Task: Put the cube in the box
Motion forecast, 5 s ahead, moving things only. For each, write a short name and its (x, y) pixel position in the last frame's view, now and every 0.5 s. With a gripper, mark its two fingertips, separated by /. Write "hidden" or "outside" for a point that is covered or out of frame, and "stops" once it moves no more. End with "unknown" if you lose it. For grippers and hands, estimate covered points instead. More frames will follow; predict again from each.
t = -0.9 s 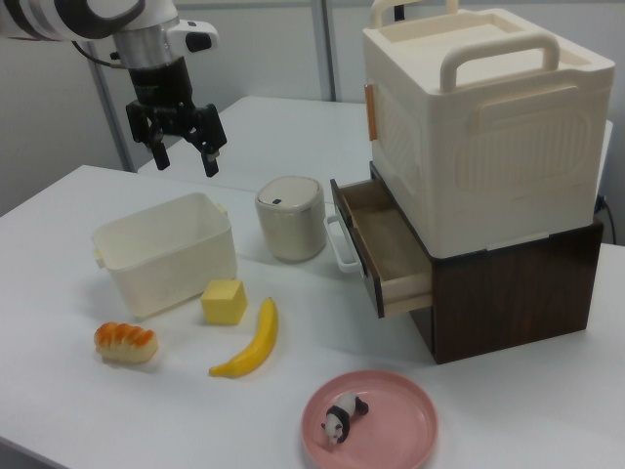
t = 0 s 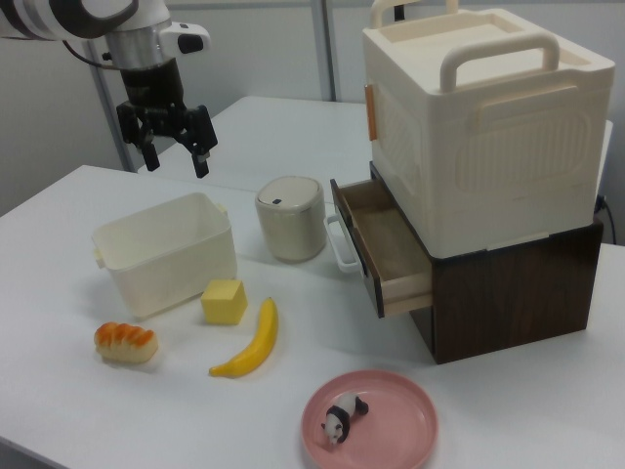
yellow cube: (224, 302) (224, 302) (224, 302) (224, 302) (224, 302) (224, 302) (224, 302) (224, 302) (224, 302) (225, 298) (236, 274)
gripper: (204, 176)/(159, 171) (205, 175)/(157, 173) (216, 194)/(164, 198) (218, 219)/(166, 231) (224, 226)/(176, 241) (229, 245)/(183, 260) (226, 254)/(179, 264) (228, 266)/(182, 270) (250, 282)/(206, 286) (255, 289)/(211, 294) (251, 295)/(223, 299)

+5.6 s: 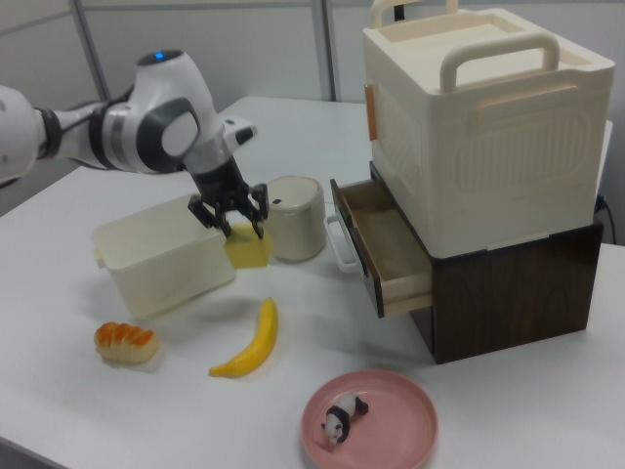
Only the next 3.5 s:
yellow cube: (248, 245) (221, 234) (206, 231) (201, 234) (195, 238) hidden hidden hidden
gripper: (263, 237)/(237, 242) (239, 229)/(213, 235) (207, 200)/(182, 206) (185, 190)/(158, 198) (183, 186)/(139, 200) (181, 192)/(138, 200) (187, 188)/(148, 186) (215, 188)/(178, 182)

